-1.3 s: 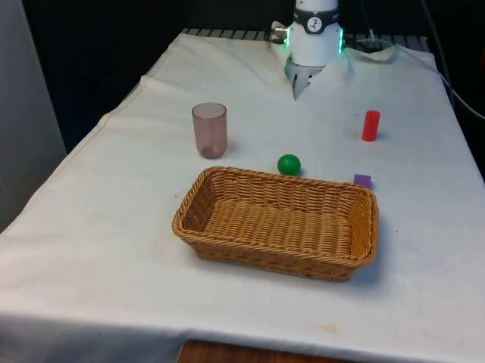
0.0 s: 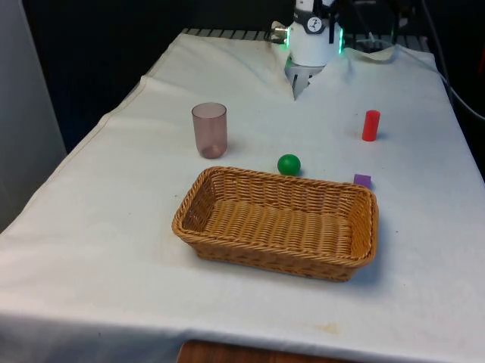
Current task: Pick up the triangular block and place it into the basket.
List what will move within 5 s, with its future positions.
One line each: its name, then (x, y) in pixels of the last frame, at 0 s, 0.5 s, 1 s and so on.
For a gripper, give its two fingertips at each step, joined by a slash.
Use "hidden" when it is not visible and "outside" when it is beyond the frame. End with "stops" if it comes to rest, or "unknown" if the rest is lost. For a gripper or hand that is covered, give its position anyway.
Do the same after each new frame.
purple triangular block: (362, 184) (362, 184) (362, 184) (362, 184) (362, 184) (362, 184) (362, 184) (362, 184) (363, 184) (366, 185) (365, 165)
black two-finger gripper: (331, 42)/(394, 43) (340, 67)/(402, 68) (350, 92)/(409, 93) (349, 117)/(407, 119) (346, 142)/(403, 146) (336, 160)/(390, 165) (335, 169)/(389, 173) (342, 172)/(395, 175) (352, 180)/(380, 182) (356, 181)/(377, 183) (354, 160)/(376, 162)

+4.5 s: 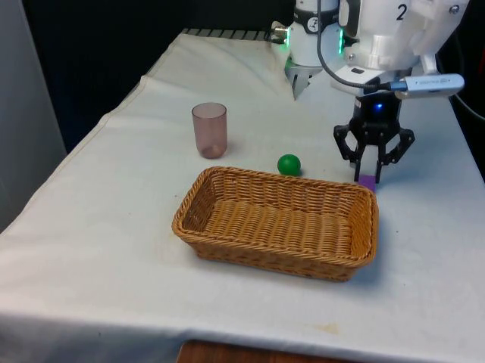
purple triangular block: (366, 185) (365, 165) (364, 144) (354, 130) (333, 129) (314, 142) (289, 170) (278, 201) (280, 216) (285, 220) (288, 228)
black two-finger gripper: (356, 181)/(377, 183) (354, 160)/(376, 162) (353, 138)/(375, 141) (343, 124)/(367, 127) (322, 123)/(346, 126) (303, 135)/(328, 139) (279, 162)/(303, 168) (267, 193)/(291, 199) (263, 205)/(292, 213) (258, 204)/(299, 214) (252, 190)/(310, 205)

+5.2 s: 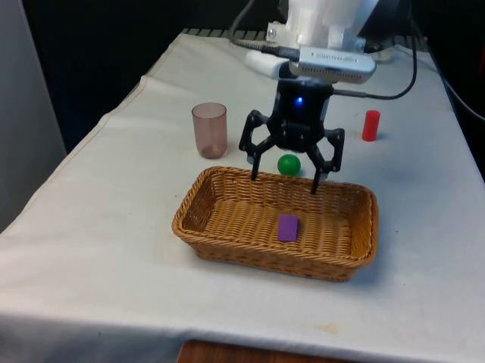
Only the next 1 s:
black two-finger gripper: (253, 179)/(313, 194) (257, 151)/(318, 164) (265, 132)/(324, 144)

